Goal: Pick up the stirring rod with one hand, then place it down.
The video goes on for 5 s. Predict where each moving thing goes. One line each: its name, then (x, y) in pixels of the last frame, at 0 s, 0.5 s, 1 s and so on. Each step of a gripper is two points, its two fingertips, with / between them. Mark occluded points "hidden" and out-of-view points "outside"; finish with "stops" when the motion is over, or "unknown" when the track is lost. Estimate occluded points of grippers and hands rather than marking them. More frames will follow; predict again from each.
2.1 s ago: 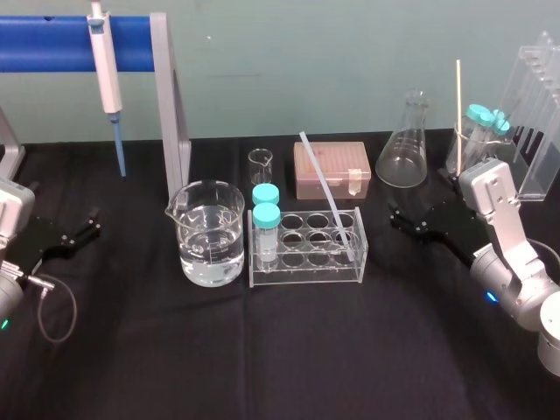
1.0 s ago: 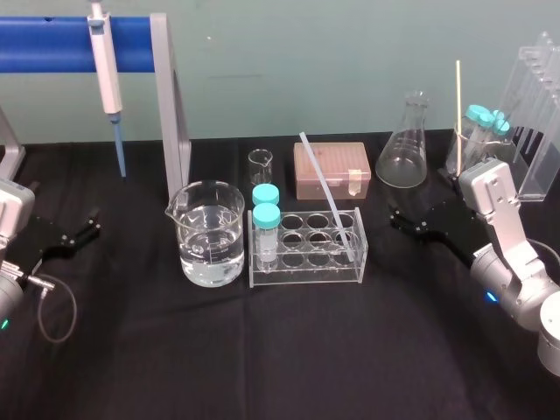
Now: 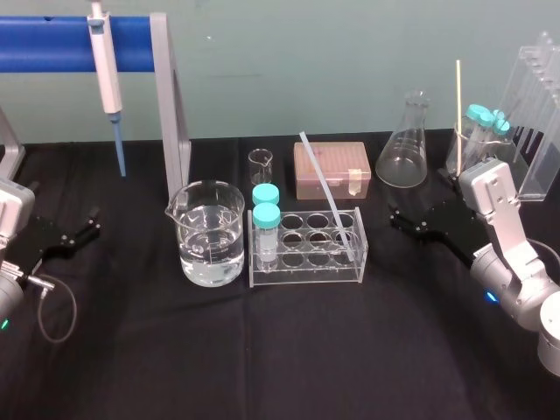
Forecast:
white stirring rod: (327, 196) (327, 196) (327, 196) (327, 196) (327, 196) (327, 196) (327, 196) (329, 195) (333, 194) (334, 191) (337, 171)
robot's right gripper: (390, 199)/(436, 172) (382, 185)/(428, 159) (341, 172)/(383, 140) (314, 167)/(350, 135) (300, 167)/(331, 137) (294, 166)/(324, 139) (294, 166)/(324, 138) (299, 161)/(318, 143) (309, 155)/(314, 150) (310, 154)/(313, 151) (312, 132)/(315, 129)

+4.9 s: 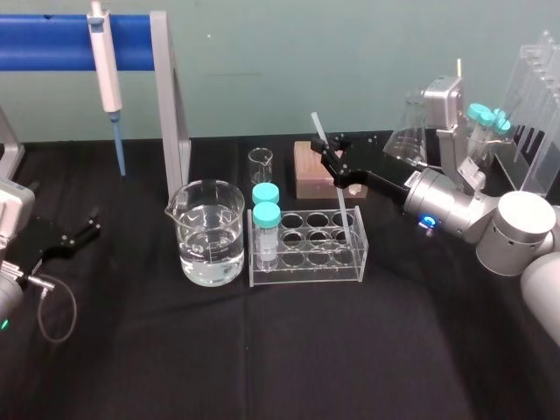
white stirring rod: (335, 178) (345, 147) (356, 116) (365, 123) (365, 129) stops
robot's right gripper: (311, 138)/(314, 136) (321, 92)/(324, 89) (337, 65)/(341, 62) (350, 84)/(355, 81) (351, 89)/(355, 87) stops

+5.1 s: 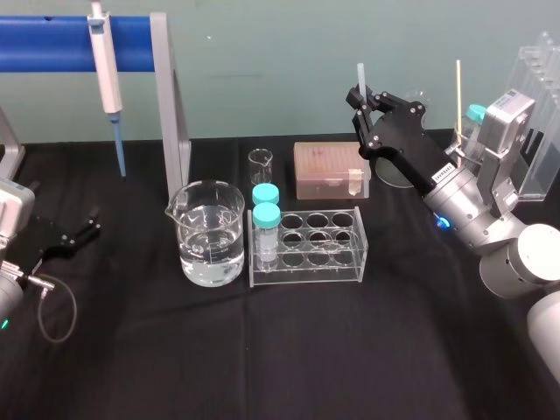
white stirring rod: (365, 130) (349, 134) (344, 141) (340, 147) (336, 157) (336, 171) (333, 186) (334, 189) (330, 194) stops
robot's right gripper: (350, 89)/(355, 86) (335, 92)/(339, 89) (327, 98)/(331, 95) (321, 107)/(325, 104) (320, 113)/(324, 110) (319, 128)/(323, 126) (315, 146)/(319, 144) (315, 151)/(319, 148) (314, 150)/(319, 146) (304, 154)/(325, 139) (298, 159)/(332, 135)

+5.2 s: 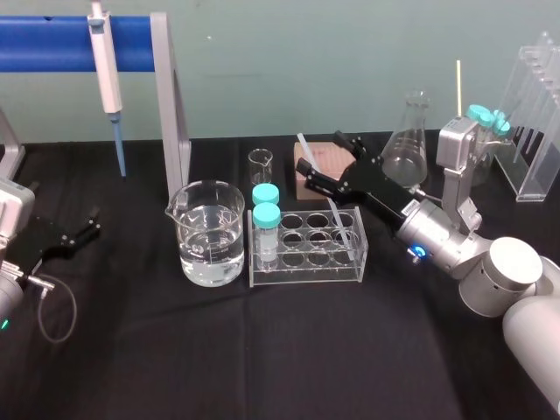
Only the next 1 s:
robot's right gripper: (297, 158)/(332, 133) (326, 118)/(370, 95) (356, 147)/(401, 138)

